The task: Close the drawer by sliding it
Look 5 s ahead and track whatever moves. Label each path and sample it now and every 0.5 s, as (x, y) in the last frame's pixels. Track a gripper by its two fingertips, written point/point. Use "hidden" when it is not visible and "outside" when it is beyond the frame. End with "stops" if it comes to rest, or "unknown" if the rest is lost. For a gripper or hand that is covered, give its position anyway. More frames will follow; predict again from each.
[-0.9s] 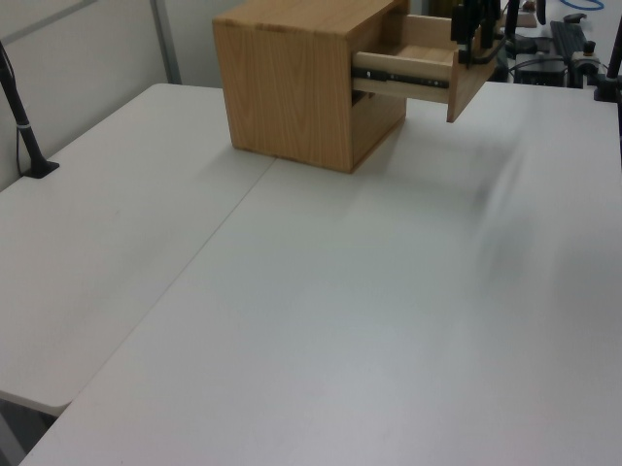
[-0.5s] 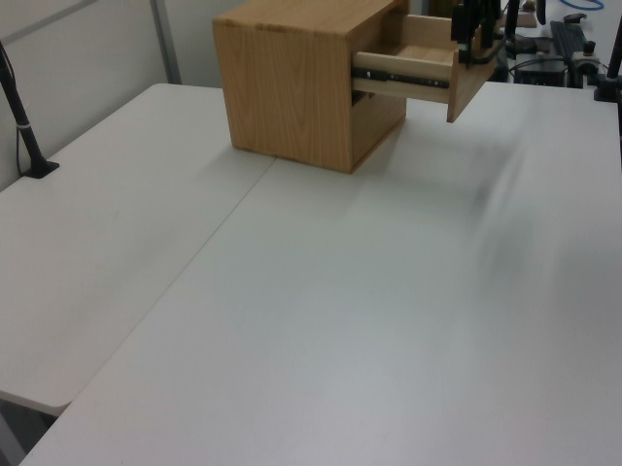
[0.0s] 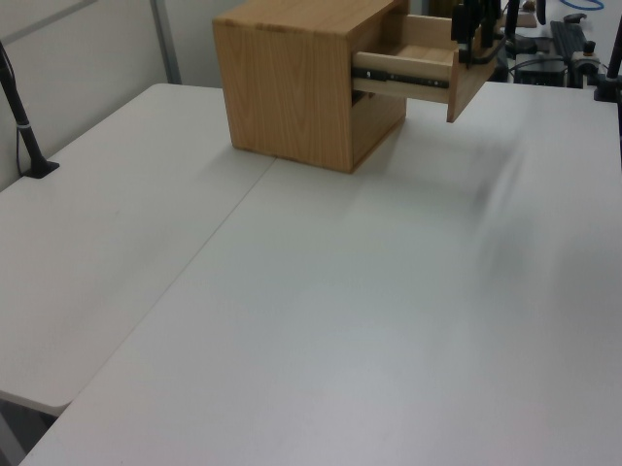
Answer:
wooden drawer with black handle: (425, 60) (425, 60) (425, 60) (425, 60) (425, 60) (425, 60) (425, 60) (423, 60) (403, 57) (372, 53) (342, 49)
black robot gripper: (465, 62)/(486, 47) (465, 62)/(486, 47) (466, 62)/(487, 47) (469, 62)/(486, 50) (475, 63)/(483, 56) (479, 62)/(483, 59) (486, 60)/(490, 57) (490, 58)/(494, 55) (470, 59)/(474, 56) (436, 55)/(440, 52) (401, 51)/(405, 49)

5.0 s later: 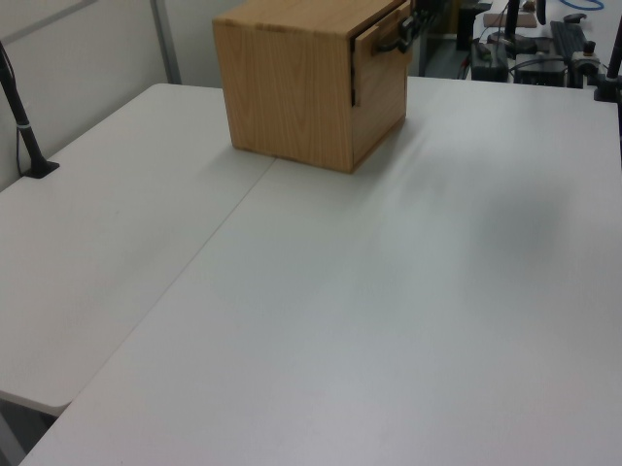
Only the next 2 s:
black robot gripper: (401, 51)/(405, 49) (391, 54)/(395, 51) (409, 64)/(413, 61) (456, 75)/(460, 72) (471, 71)/(485, 61)

